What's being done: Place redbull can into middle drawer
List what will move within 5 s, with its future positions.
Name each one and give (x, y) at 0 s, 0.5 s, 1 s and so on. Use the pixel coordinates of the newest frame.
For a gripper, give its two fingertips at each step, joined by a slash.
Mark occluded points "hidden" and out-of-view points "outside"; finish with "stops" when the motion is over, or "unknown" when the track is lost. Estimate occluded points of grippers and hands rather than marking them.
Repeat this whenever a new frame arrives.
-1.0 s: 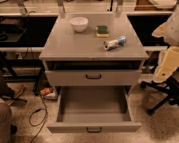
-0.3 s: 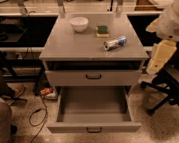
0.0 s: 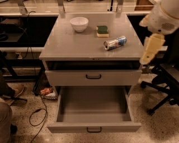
robot gripper with yellow fingers: (143, 63)/(145, 53) (134, 57)/(135, 46) (133, 55)/(132, 44) (130, 52)/(129, 41) (128, 51)/(127, 40) (126, 51)/(124, 40) (123, 52)/(122, 40) (121, 52)/(119, 40) (118, 48)/(116, 40) (118, 47)/(116, 40) (119, 46)/(118, 39)

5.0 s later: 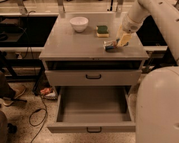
silver and blue Red Bull can: (116, 44) (120, 45) (123, 47) (123, 50) (121, 60) (118, 72) (115, 85) (108, 95) (102, 106) (101, 107) (103, 110)
robot gripper with yellow fingers: (119, 46)/(118, 39) (123, 46)/(122, 40) (125, 47)/(124, 40) (126, 50)/(125, 43) (124, 59)/(123, 52) (121, 71)/(120, 64) (119, 84)/(117, 76) (111, 95)/(110, 87) (103, 106)/(103, 99) (101, 106)/(103, 98) (100, 108)/(105, 93)

